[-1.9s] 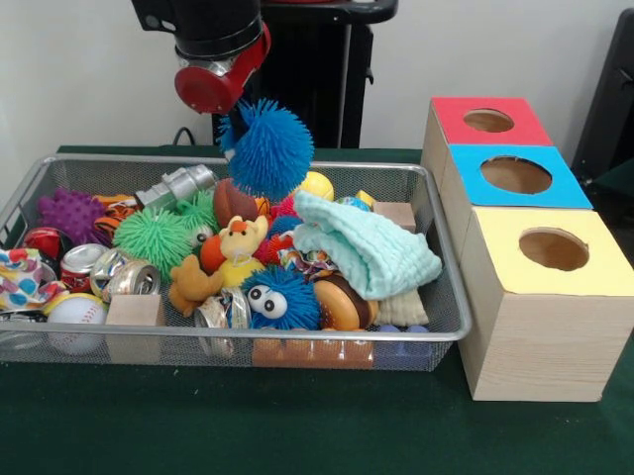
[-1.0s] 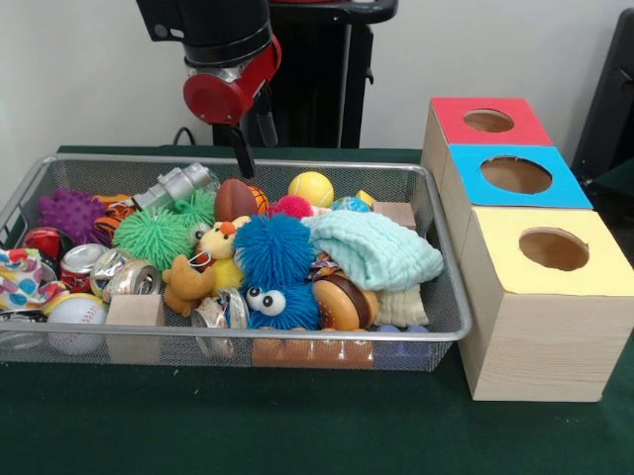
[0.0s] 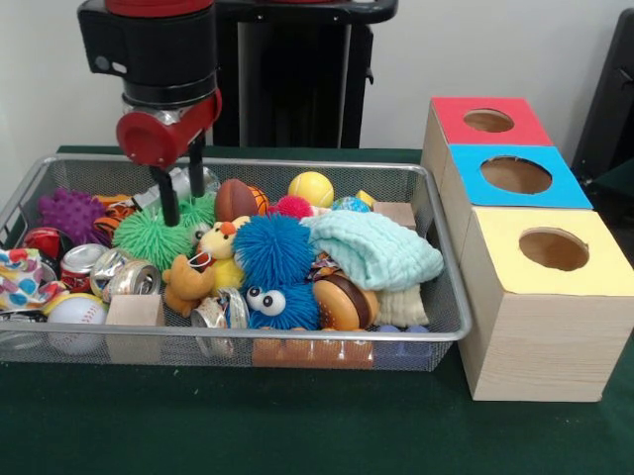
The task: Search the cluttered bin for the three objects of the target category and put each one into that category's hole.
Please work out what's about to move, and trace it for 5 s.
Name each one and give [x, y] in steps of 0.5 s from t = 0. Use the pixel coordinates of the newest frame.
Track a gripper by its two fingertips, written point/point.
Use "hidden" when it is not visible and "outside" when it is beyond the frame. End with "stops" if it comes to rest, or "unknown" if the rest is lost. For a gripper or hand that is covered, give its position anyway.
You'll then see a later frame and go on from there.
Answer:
gripper: [195, 201]/[178, 224] [156, 211]/[138, 233] [154, 231]/[137, 253] [167, 234]/[151, 258] [160, 210]/[145, 235] [158, 213]/[142, 238] [162, 216]/[147, 242] [167, 225]/[152, 251] [151, 239]/[135, 263] stops

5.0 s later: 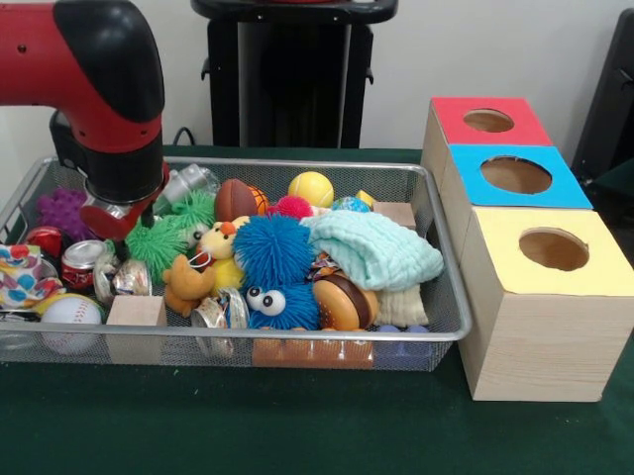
green spiky ball: [149, 247] [152, 250] [150, 249] [153, 234] [193, 182] [249, 174] [255, 171] [247, 180] [185, 227] [160, 247] [160, 247]
silver toy robot: [168, 190] [167, 190] [168, 189] [169, 189] [179, 184] [194, 179] [197, 179] [195, 180] [179, 187] [172, 190] [172, 190]
brown toy football: [235, 204] [235, 204] [235, 204] [235, 204] [243, 203] [271, 199] [274, 200] [269, 200] [242, 203] [231, 204] [231, 204]
gripper: [147, 240]/[131, 264] [158, 247]/[145, 267] [146, 257]/[146, 257] [161, 214]/[161, 214] [214, 165]/[214, 165] [263, 164]/[263, 164] [268, 160]/[268, 160] [275, 155]/[266, 176] [283, 150]/[272, 171] [251, 149]/[242, 171] [183, 169]/[172, 189]

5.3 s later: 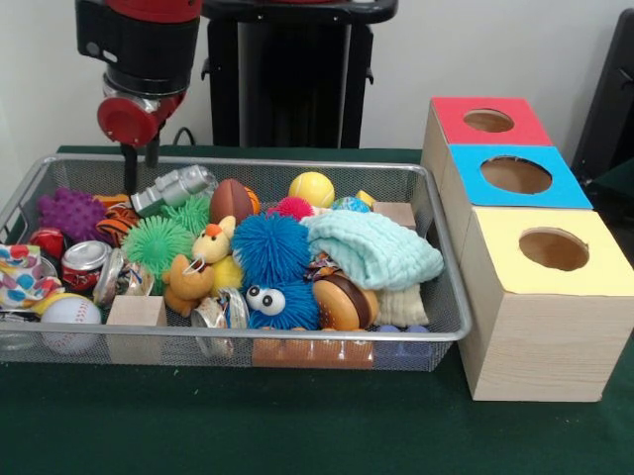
silver toy robot: [172, 190] [172, 190] [173, 190] [183, 190] [195, 191] [207, 192] [215, 192] [219, 192] [226, 187] [230, 182] [224, 172]
green spiky ball with eyes: [193, 225] [193, 225] [193, 225] [196, 225] [200, 227] [204, 229] [206, 230] [206, 230] [206, 224] [205, 217] [203, 215]
brown toy football: [231, 204] [231, 204] [231, 204] [234, 205] [237, 205] [240, 206] [243, 208] [246, 209] [249, 212] stops
gripper: [147, 172]/[134, 192] [135, 172]/[121, 193] [150, 174]/[137, 197] [173, 178]/[165, 202] [187, 179]/[181, 203] [211, 180]/[206, 205] [217, 184]/[211, 208] [219, 191]/[218, 200] [229, 184]/[228, 193] [234, 172]/[234, 180] [226, 157]/[226, 166]

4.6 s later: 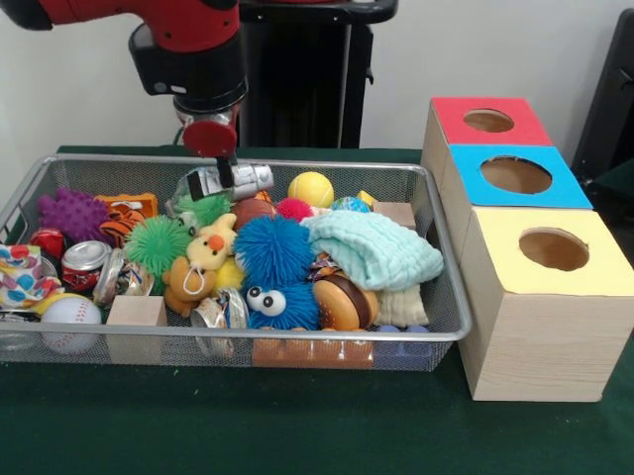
silver toy robot: [230, 181] [223, 169] [235, 176] [274, 216] [288, 290] [287, 312] stops
gripper: [232, 168]/[231, 177] [226, 153]/[225, 162] [241, 166]/[239, 174] [280, 207]/[278, 213] [306, 204]/[300, 222] [296, 197]/[290, 214] [250, 178]/[243, 198] [195, 178]/[187, 199] [156, 177]/[147, 198] [138, 171]/[127, 192] [154, 176]/[144, 198]

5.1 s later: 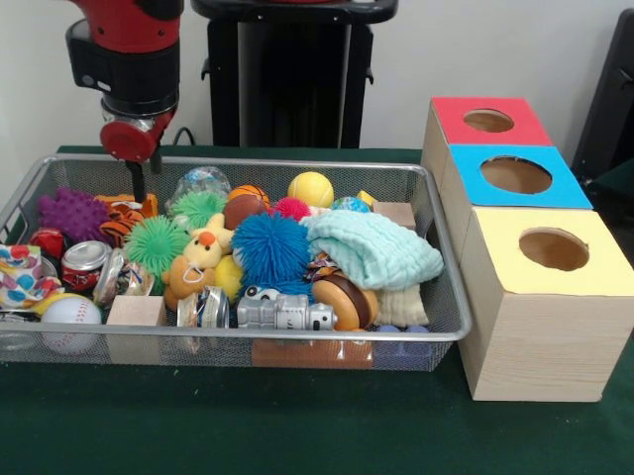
crumpled clear plastic bottle: [200, 190] [200, 190] [200, 190] [201, 190] [201, 193] [203, 199] [206, 204] [210, 208] hidden hidden hidden
gripper: [156, 177]/[146, 199] [171, 177]/[163, 197] [187, 168]/[180, 188] [195, 171]/[189, 190] [192, 173]/[185, 191] [195, 182]/[188, 199] [203, 190]/[196, 207] [211, 198]/[203, 215] [213, 207]/[208, 217] [216, 205]/[216, 205] [202, 153]/[202, 153]

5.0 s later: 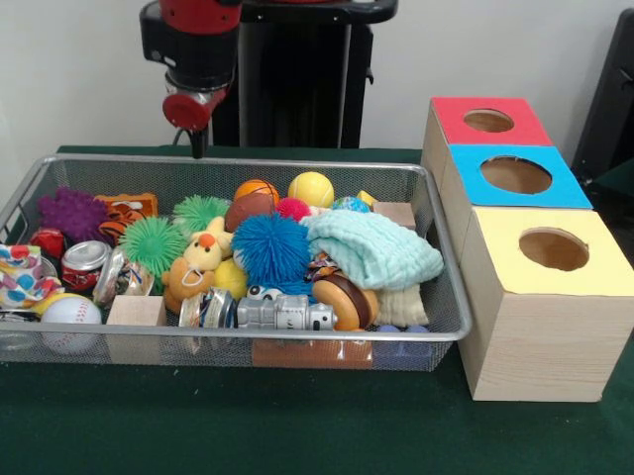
gripper: [202, 153]/[202, 153] [190, 124]/[190, 124] [196, 136]/[196, 136] [219, 163]/[208, 181] [229, 184]/[218, 202] [232, 194]/[221, 212] [231, 205]/[222, 223] [218, 209]/[209, 227] [199, 214]/[190, 232] [192, 218]/[181, 235] [189, 220]/[178, 238]

